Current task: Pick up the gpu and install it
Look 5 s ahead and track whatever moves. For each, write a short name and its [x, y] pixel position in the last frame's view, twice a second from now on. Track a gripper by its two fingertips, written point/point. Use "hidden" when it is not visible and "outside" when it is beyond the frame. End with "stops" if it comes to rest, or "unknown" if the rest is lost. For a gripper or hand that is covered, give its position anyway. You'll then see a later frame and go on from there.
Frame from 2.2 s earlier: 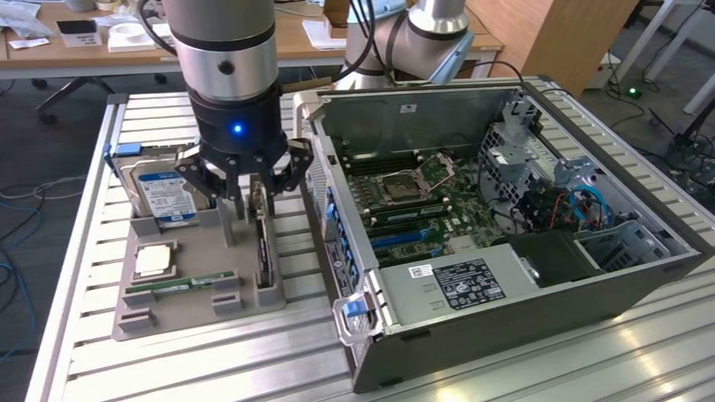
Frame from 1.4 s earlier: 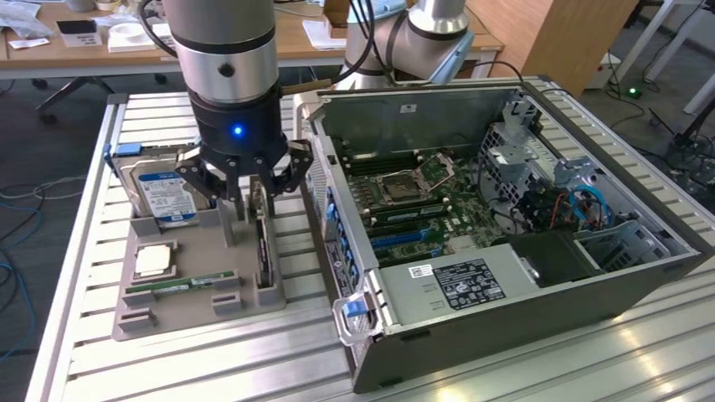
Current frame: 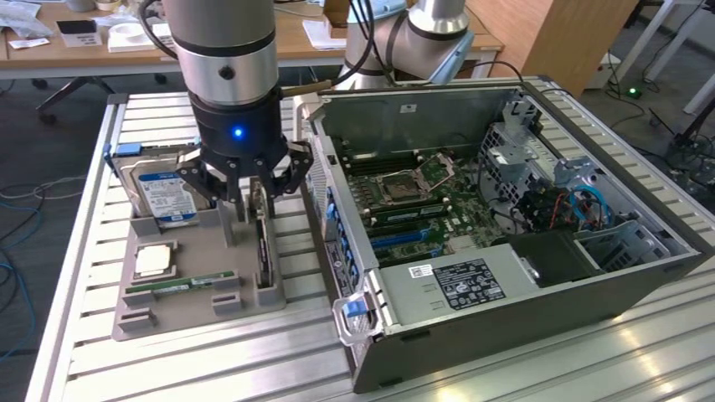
gripper: [270, 214]/[243, 216] [270, 215]/[243, 218] [270, 215]/[243, 218] [270, 215]/[243, 218] [270, 216]/[243, 219] [270, 219]/[244, 222] [271, 222]/[244, 224] [271, 224]/[245, 227] [272, 226]/[246, 229] stops

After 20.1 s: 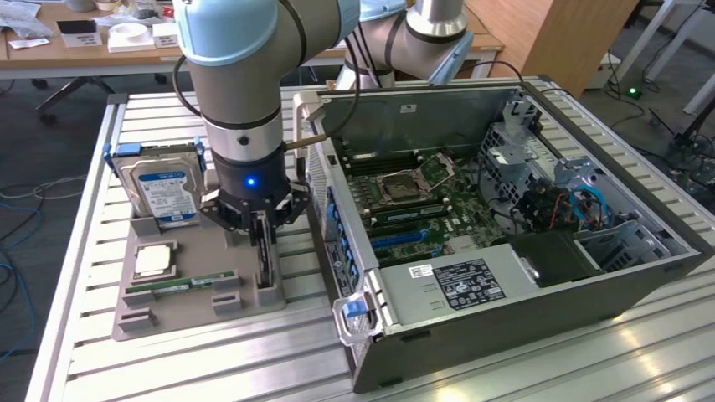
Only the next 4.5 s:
graphics card: [263, 236] [264, 235] [265, 235] [266, 234] [266, 234] [266, 234] [266, 234] [264, 227] [260, 216] [258, 203]
gripper: [272, 239]/[255, 241] [270, 239]/[257, 241] [269, 239]/[257, 241] [270, 239]/[258, 241] [269, 239]/[257, 241] [269, 239]/[257, 241] [269, 239]/[257, 241] [269, 234]/[257, 236] [267, 221]/[255, 222] [266, 209]/[253, 211]

